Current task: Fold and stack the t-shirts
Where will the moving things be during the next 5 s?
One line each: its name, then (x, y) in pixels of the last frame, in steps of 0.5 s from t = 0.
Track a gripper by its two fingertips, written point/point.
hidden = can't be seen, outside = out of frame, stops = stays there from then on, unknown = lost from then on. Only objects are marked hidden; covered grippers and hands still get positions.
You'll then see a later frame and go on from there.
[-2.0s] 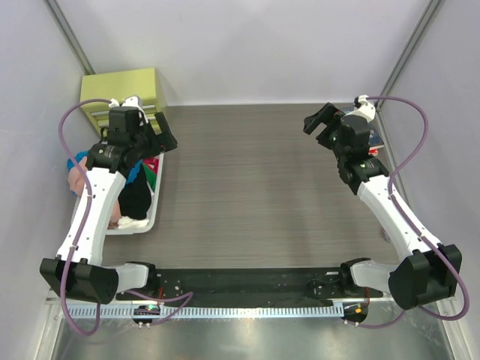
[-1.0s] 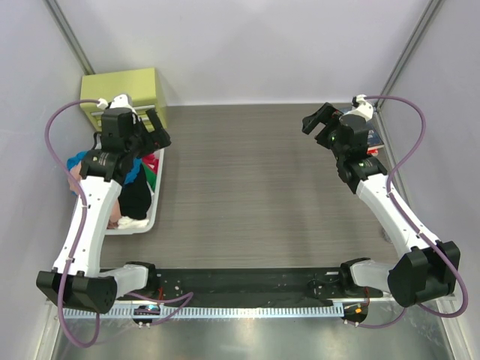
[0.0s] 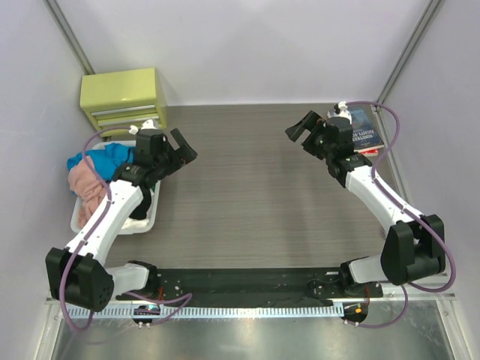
blue t-shirt: (109, 163) (109, 163) (109, 163) (109, 163) (109, 163) (107, 159) (100, 143) (84, 101) (139, 94) (218, 118) (246, 179)
robot's left gripper: (175, 167)/(195, 153) (155, 150)/(179, 135) (92, 177)/(114, 155) (92, 175)/(107, 159) (100, 171)/(112, 159) (106, 155)/(106, 155) (85, 117)/(85, 117) (60, 58)/(60, 58) (150, 44)/(150, 44) (218, 92)/(218, 92) (250, 159)/(250, 159)
robot's right gripper: (288, 130)/(306, 142) (289, 130)/(309, 139) (287, 133)/(307, 140) (285, 135)/(306, 142) (285, 137)/(306, 144) (283, 136)/(304, 143) (282, 137)/(302, 143) (282, 132)/(302, 139) (298, 124)/(319, 134) (312, 120)/(335, 131) (317, 122)/(341, 131)

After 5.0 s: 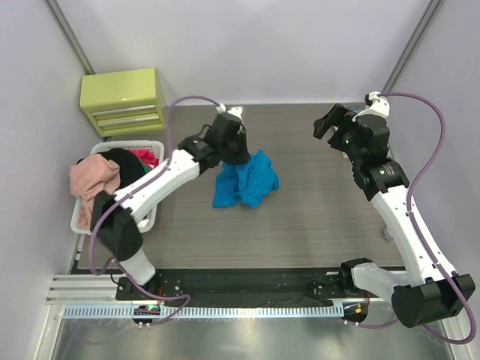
robot's left gripper: (250, 159)/(250, 159) (259, 190)/(259, 190) (246, 187)/(263, 186) (220, 159)/(246, 154) (192, 177)/(212, 168) (204, 191)/(220, 184) (204, 203)/(219, 196) (210, 206)/(225, 198) (209, 204)/(222, 197) (222, 200)/(225, 197) (213, 182)/(213, 182)
robot's right gripper: (317, 122)/(341, 131) (303, 154)/(326, 161) (297, 156)/(319, 163) (295, 149)/(317, 156) (257, 163)/(275, 164) (257, 173)/(270, 174) (253, 166)/(264, 167) (260, 167)/(260, 167) (282, 147)/(282, 147) (285, 158)/(285, 158) (279, 152)/(279, 152)

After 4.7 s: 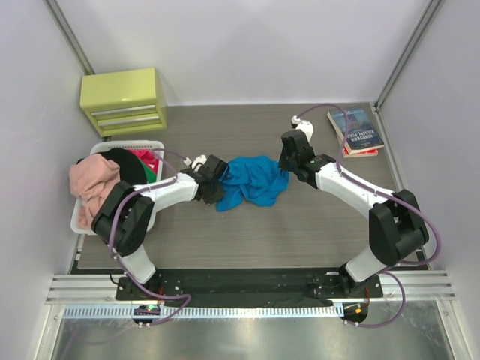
blue t-shirt: (251, 181) (242, 184) (242, 187) (242, 187) (247, 179) (237, 126) (250, 156) (265, 191) (275, 214) stops
robot's left gripper: (220, 198)/(220, 198) (207, 196)/(207, 196) (195, 219)/(210, 210) (203, 224)/(212, 217) (207, 184)/(207, 184) (160, 98)/(160, 98) (189, 173)/(189, 173) (182, 206)/(205, 198) (175, 233)/(199, 220) (173, 236)/(197, 223) (170, 236)/(195, 222)
robot's right gripper: (283, 160)/(283, 160) (277, 158)/(277, 158) (286, 177)/(286, 177) (284, 175)/(284, 175) (284, 145)/(284, 145) (314, 60)/(314, 60) (320, 147)/(320, 147) (315, 208)/(342, 218) (259, 182)/(283, 180) (238, 169)/(256, 165) (253, 165)/(255, 164)

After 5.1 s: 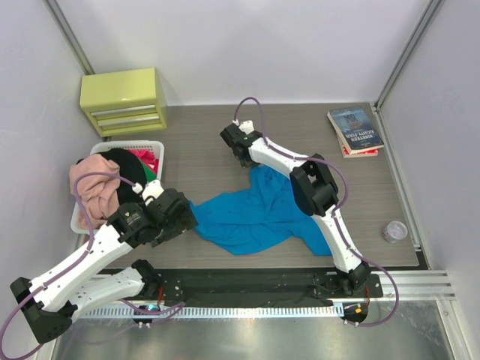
blue t-shirt: (275, 214) (275, 197) (276, 197) (276, 199) (276, 199) (276, 199) (275, 197) (275, 197) (275, 206) stops
robot's left gripper: (169, 235)/(194, 222) (175, 227)/(201, 214) (188, 222)/(211, 208) (190, 225)/(204, 213) (192, 223)/(199, 216) (193, 216)/(193, 216) (197, 172)/(197, 172) (176, 163)/(176, 163) (201, 200)/(201, 200) (211, 180)/(211, 180) (202, 171)/(202, 171)
robot's right gripper: (256, 162)/(256, 162) (291, 101)/(291, 101) (304, 135)/(304, 135) (312, 139)/(312, 139) (310, 138)/(310, 138) (310, 138)/(310, 138) (315, 124)/(315, 124) (346, 101)/(346, 101) (327, 186)/(327, 186) (319, 159)/(319, 159) (317, 140)/(317, 140)

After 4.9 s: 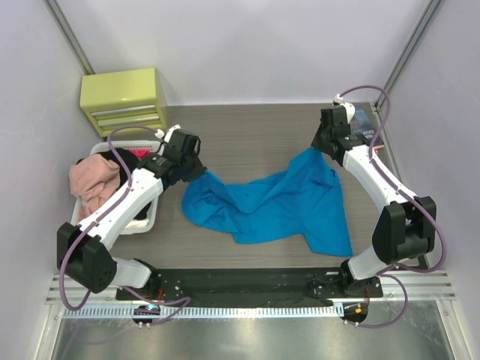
blue t-shirt: (277, 205) (276, 199) (275, 197) (273, 173) (279, 163) (275, 174) (259, 206) (255, 189) (261, 185) (266, 184) (260, 182)
robot's left gripper: (203, 172)/(203, 172) (193, 165)/(193, 165) (189, 161)/(189, 161) (177, 129)/(177, 129) (155, 140)/(155, 140) (120, 133)/(120, 133) (185, 141)/(185, 141) (190, 141)/(190, 141) (171, 152)/(171, 152) (160, 158)/(160, 158) (160, 154)/(160, 154)
robot's right gripper: (317, 143)/(317, 143) (323, 125)/(323, 125) (331, 118)/(331, 118) (328, 73)/(328, 73) (378, 70)/(378, 70) (422, 47)/(422, 47) (317, 108)/(317, 108) (305, 113)/(305, 113) (336, 69)/(336, 69) (343, 89)/(343, 89) (339, 95)/(339, 95)

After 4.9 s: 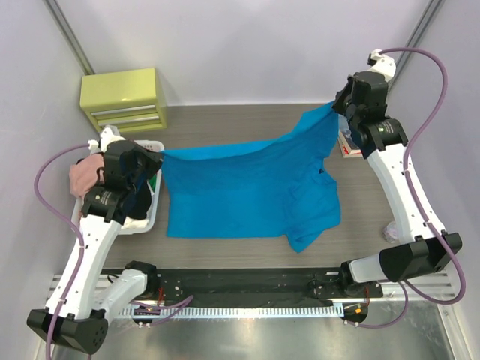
blue t-shirt: (262, 184) (249, 163) (259, 125) (258, 120) (263, 124) (276, 184) (259, 216) (254, 213) (253, 197) (253, 187) (253, 187)
robot's left gripper: (161, 154)/(161, 154) (149, 112)/(149, 112) (137, 69)/(137, 69) (132, 66)/(132, 66) (118, 89)/(118, 89) (77, 126)/(77, 126) (144, 130)/(144, 130) (174, 147)/(174, 147) (181, 123)/(181, 123) (182, 127)/(182, 127) (182, 122)/(182, 122)
robot's right gripper: (341, 94)/(341, 94) (343, 63)/(343, 63) (391, 6)/(391, 6) (393, 10)/(393, 10) (436, 21)/(436, 21) outside (386, 85)/(386, 85) (332, 129)/(332, 129) (319, 113)/(319, 113) (315, 110)/(315, 110) (313, 111)/(313, 111)

